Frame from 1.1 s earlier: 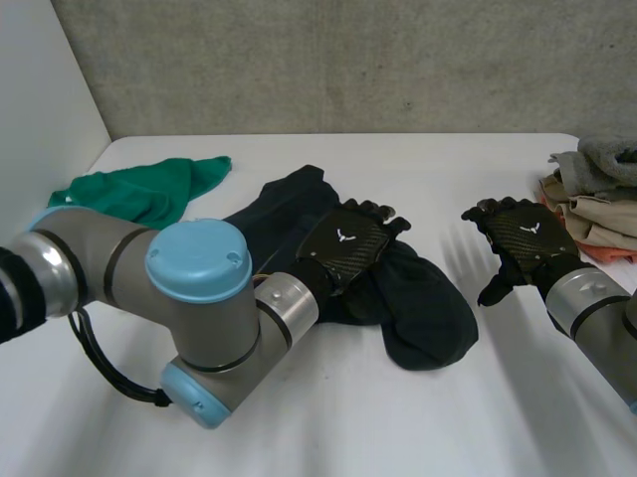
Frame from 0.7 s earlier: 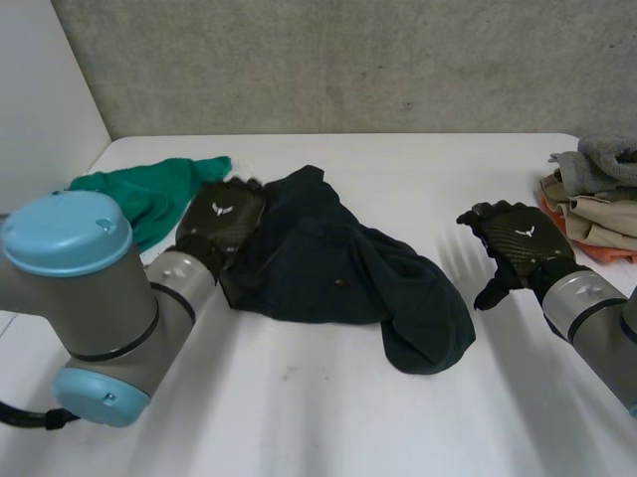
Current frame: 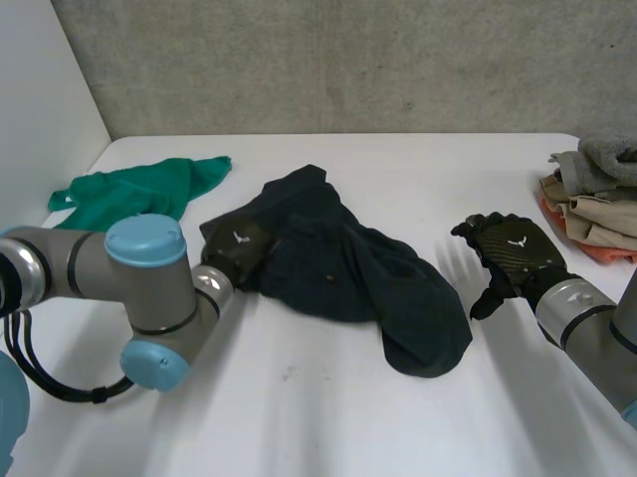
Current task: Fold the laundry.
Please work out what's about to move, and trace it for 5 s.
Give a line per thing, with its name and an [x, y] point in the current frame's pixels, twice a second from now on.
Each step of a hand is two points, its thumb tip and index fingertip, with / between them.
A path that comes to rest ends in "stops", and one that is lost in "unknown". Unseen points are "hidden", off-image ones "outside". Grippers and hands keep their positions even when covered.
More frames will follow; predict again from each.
dark navy shorts: [340, 268] [204, 164] [356, 266] [350, 268] [345, 270] [344, 256] [371, 275] [364, 296] [364, 296] [364, 284] [360, 236]
left robot hand: [263, 274]/[276, 241] [275, 72]/[289, 24] [434, 303]/[479, 231] [344, 313]/[374, 253] [254, 324]/[270, 276] [235, 268]/[249, 219] [235, 243]/[252, 189] [234, 319]/[257, 245] [263, 323]/[284, 282] [260, 281]/[278, 239] [207, 124]/[221, 73]
right robot hand: [473, 316]/[452, 233] [477, 313]/[458, 230] [530, 265]/[526, 182] [484, 293]/[472, 230] [439, 320]/[419, 278] [444, 255]/[425, 216] [471, 203]/[447, 154] [474, 314]/[435, 236] [468, 297]/[445, 259] [473, 271]/[450, 233] [492, 160]/[473, 118]

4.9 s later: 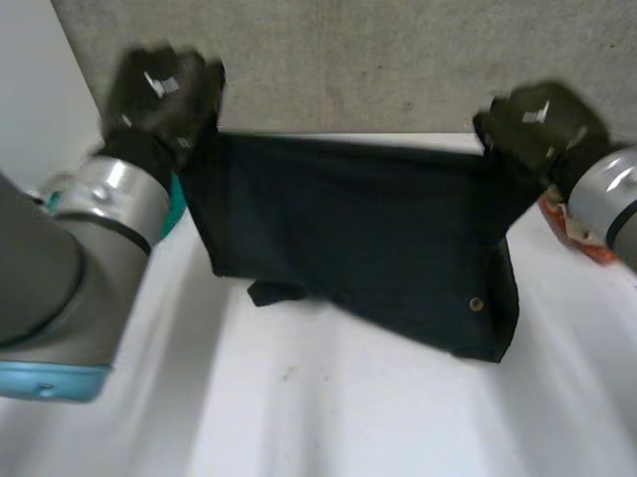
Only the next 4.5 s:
dark navy shorts: [363, 235] [345, 241] [326, 248] [324, 300] [324, 300] [324, 298] [356, 332] [369, 297] [363, 252] [358, 260]
left robot hand: [207, 129]/[222, 78] [209, 103]/[218, 54] [210, 78]/[214, 30] [226, 162]/[228, 66] [249, 432]/[273, 363] [249, 420]/[266, 369] [247, 446]/[261, 405] [252, 315]/[266, 273] [250, 189]/[260, 132] [246, 196]/[258, 105]
right robot hand: [495, 164]/[476, 122] [480, 142]/[461, 101] [465, 119]/[447, 80] [449, 193]/[424, 90] [448, 326]/[422, 293] [456, 321]/[433, 291] [507, 368]/[484, 334] [497, 294]/[478, 260] [468, 213]/[447, 162] [475, 235]/[448, 151]

